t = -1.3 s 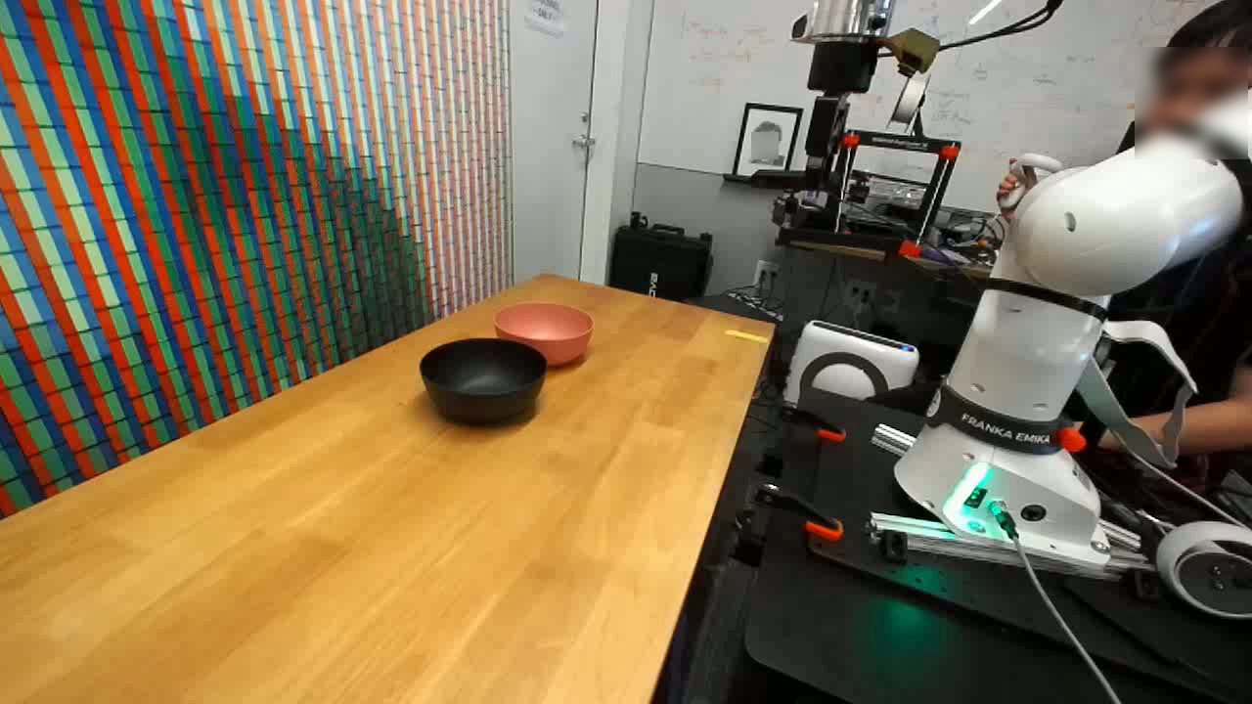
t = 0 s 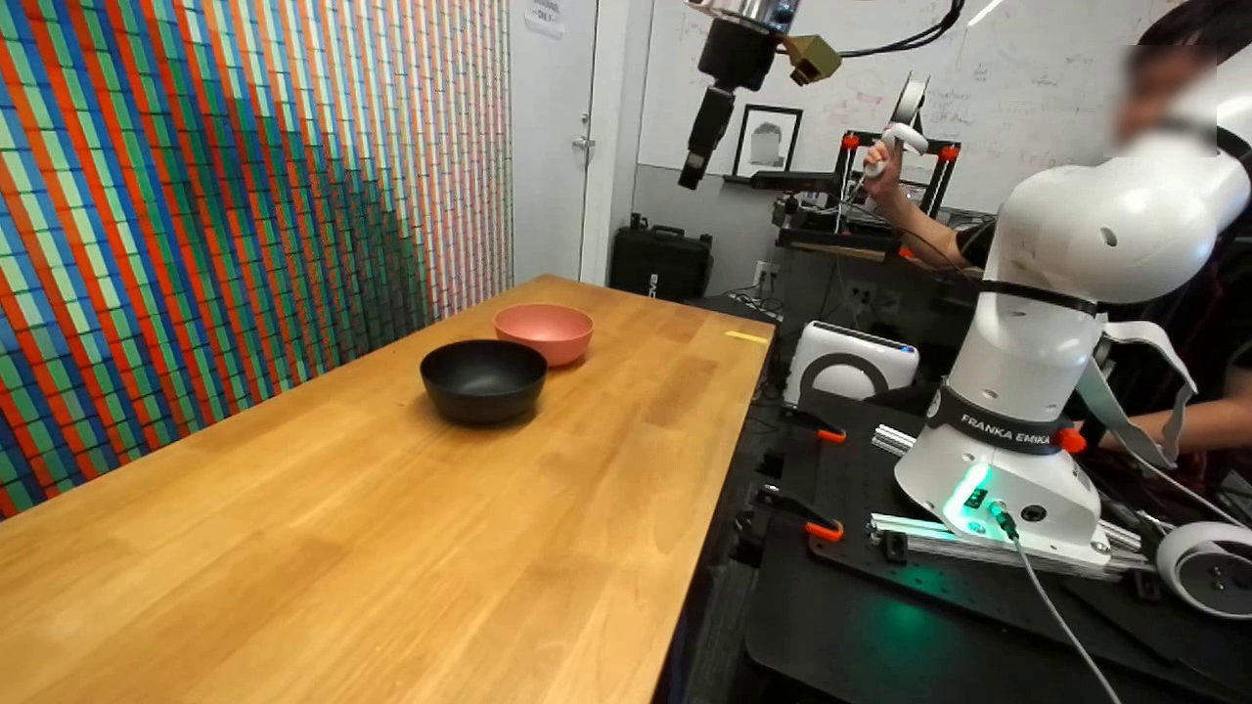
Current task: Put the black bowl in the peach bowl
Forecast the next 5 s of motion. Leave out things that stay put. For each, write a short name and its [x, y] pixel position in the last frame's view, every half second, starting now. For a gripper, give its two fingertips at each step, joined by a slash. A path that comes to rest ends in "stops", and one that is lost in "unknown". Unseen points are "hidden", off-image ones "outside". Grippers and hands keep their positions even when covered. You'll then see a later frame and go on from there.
black bowl: [483, 379] [483, 379] [483, 379] [483, 379] [483, 381] [476, 370] [475, 299] [528, 272] [547, 294] [549, 322] [548, 325]
gripper: [694, 175]/[687, 186] [595, 239]/[581, 260] [524, 311]/[501, 340] [476, 384]/[450, 415] [472, 419]/[463, 431] [458, 400]/[455, 403] [441, 317]/[439, 319] [501, 279]/[499, 280] [536, 318]/[535, 320] [529, 323]/[520, 334] [517, 261]/[487, 286]

